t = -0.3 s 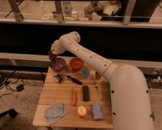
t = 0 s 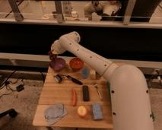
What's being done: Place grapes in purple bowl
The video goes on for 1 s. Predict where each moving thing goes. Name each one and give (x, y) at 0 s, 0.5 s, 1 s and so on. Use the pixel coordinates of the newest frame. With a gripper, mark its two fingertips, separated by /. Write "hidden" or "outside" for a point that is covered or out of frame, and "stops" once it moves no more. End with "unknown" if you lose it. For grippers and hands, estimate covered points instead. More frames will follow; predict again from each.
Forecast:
dark red grape bunch: (52, 56) (52, 56) (57, 64)
robot's right gripper: (52, 51)/(51, 49) (54, 56)/(50, 45) (55, 58)/(49, 42)

